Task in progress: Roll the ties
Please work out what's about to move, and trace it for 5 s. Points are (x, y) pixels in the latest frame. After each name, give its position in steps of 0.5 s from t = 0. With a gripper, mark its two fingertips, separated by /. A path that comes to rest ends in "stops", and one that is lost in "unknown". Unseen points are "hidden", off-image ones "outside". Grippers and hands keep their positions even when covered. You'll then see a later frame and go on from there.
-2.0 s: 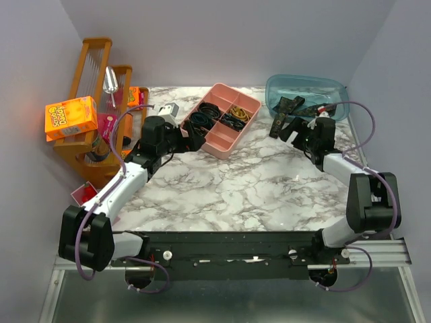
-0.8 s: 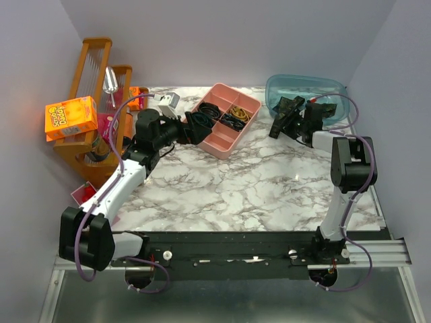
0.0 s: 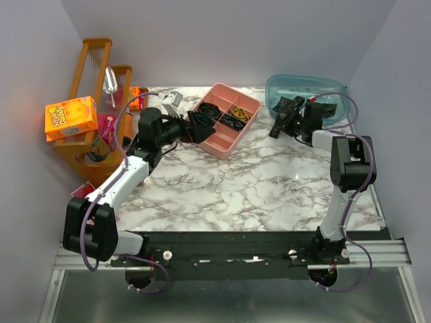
dark patterned tie: (295, 110) (295, 110) (294, 110) (290, 110) (286, 110) (283, 111) (279, 112) stops
robot's left gripper: (200, 126)/(214, 129) (203, 124)/(216, 126) (202, 124)/(215, 126) (200, 120)/(212, 121) (205, 132)/(216, 129) (228, 146)/(238, 138) (239, 148)/(246, 138) (243, 147)/(246, 138) (242, 146)/(244, 138) (241, 146)/(243, 144) (241, 144)/(241, 144)
robot's right gripper: (276, 125)/(279, 127) (272, 129)/(277, 133) (269, 133)/(273, 137) (261, 140)/(263, 141) (251, 139)/(253, 140) (248, 139)/(249, 140) (245, 142)/(246, 144) (244, 144)/(245, 145) (242, 149)/(245, 152) stops

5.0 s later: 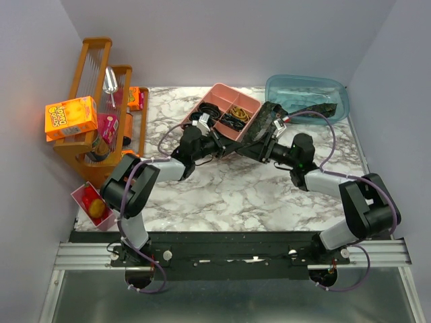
dark patterned tie: (276, 114) (274, 115) (270, 115) (257, 122) (243, 132) (240, 145) (233, 161) (224, 174) (222, 178) (225, 178) (233, 179)
robot's left gripper: (241, 144)/(241, 144) (228, 136)/(228, 136) (219, 130)/(219, 130) (206, 138)/(206, 138) (194, 143)/(194, 143) (190, 149)/(190, 149) (192, 151)/(192, 151) (193, 156)/(193, 156) (194, 157)/(194, 157) (197, 156)/(197, 156) (205, 150)/(205, 150)
robot's right gripper: (239, 151)/(243, 153) (247, 147)/(254, 151) (263, 140)/(272, 149) (264, 131)/(271, 142) (265, 131)/(271, 143) (263, 127)/(267, 140) (260, 118)/(264, 127) (247, 136)/(248, 136) (244, 148)/(244, 148) (250, 151)/(250, 151) (267, 159)/(267, 159)

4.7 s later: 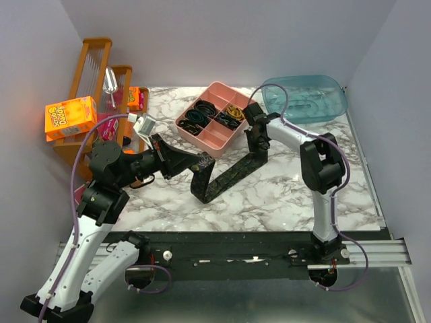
dark patterned tie: (226, 179) (238, 179) (251, 178) (249, 179) (260, 176) (272, 173) (273, 174) (270, 175) (269, 178) (269, 180) (268, 181)
robot's left gripper: (199, 155)/(199, 155) (209, 147)/(209, 147) (212, 147)/(212, 147) (211, 153)/(211, 153) (209, 155)/(209, 155) (207, 163)/(207, 163) (202, 172)/(202, 172) (195, 175)/(195, 175) (191, 174)/(191, 174) (190, 185)/(190, 185) (180, 190)/(185, 189)
robot's right gripper: (256, 155)/(256, 155) (277, 161)/(277, 161) (283, 156)/(283, 156) (262, 176)/(262, 176) (269, 174)/(269, 174) (292, 172)/(292, 172) (298, 167)/(298, 167) (250, 176)/(250, 176) (248, 180)/(248, 180) (259, 181)/(259, 181) (248, 174)/(249, 174)

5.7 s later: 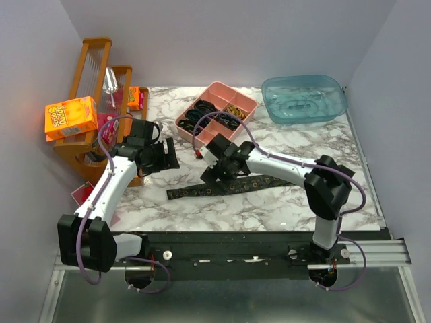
robot's left gripper: (160, 170)/(178, 166) (162, 161)/(181, 157) (162, 160)/(181, 157) (161, 159)/(180, 156) (160, 159)/(179, 156) (160, 158)/(179, 154) (164, 163)/(180, 156) (162, 174)/(177, 165) (155, 179)/(170, 168) (157, 185)/(172, 174) (161, 186)/(175, 176)
robot's right gripper: (218, 192)/(230, 175) (220, 193)/(231, 175) (217, 195)/(226, 178) (215, 195)/(220, 181) (214, 192)/(218, 181) (211, 184)/(219, 169) (257, 153)/(272, 151) (279, 151)/(290, 153) (223, 174)/(223, 174) (228, 181)/(228, 181) (237, 179)/(237, 179)

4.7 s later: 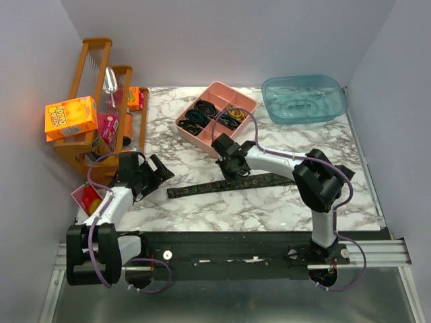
dark patterned tie: (267, 180) (274, 179) (279, 179) (279, 179) (279, 179) (279, 179) (279, 179) (278, 179) (275, 180) stops
robot's left gripper: (158, 186)/(173, 174) (166, 186)/(178, 177) (173, 185)/(182, 179) (175, 185)/(182, 180) (178, 187)/(183, 184) (178, 187)/(183, 184) (182, 186)/(184, 185) (182, 186)/(182, 186) (179, 186)/(179, 186) (178, 184)/(178, 184) (185, 181)/(185, 181)
robot's right gripper: (231, 182)/(231, 182) (241, 179)/(241, 179) (240, 176)/(240, 176) (216, 169)/(216, 169) (196, 177)/(196, 177) (192, 181)/(192, 181) (192, 182)/(192, 182) (193, 182)/(193, 182) (191, 182)/(191, 182) (189, 185)/(189, 185) (189, 186)/(189, 186)

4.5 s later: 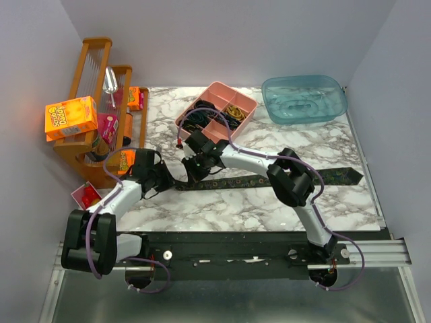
dark patterned tie: (274, 180) (272, 180) (271, 180) (268, 180) stops
robot's left gripper: (178, 184)/(178, 184) (185, 181)/(185, 181) (186, 179)/(186, 179) (184, 180)/(184, 180) (183, 178)/(183, 178) (181, 178)/(181, 178) (183, 180)/(183, 180) (186, 180)/(186, 180) (184, 181)/(194, 178) (189, 183)/(194, 181) (193, 186)/(193, 186)
robot's right gripper: (189, 185)/(189, 185) (189, 186)/(189, 186) (186, 187)/(186, 187) (183, 188)/(183, 188) (183, 187)/(183, 187) (187, 180)/(187, 180) (201, 175)/(201, 175) (205, 177)/(205, 177) stops

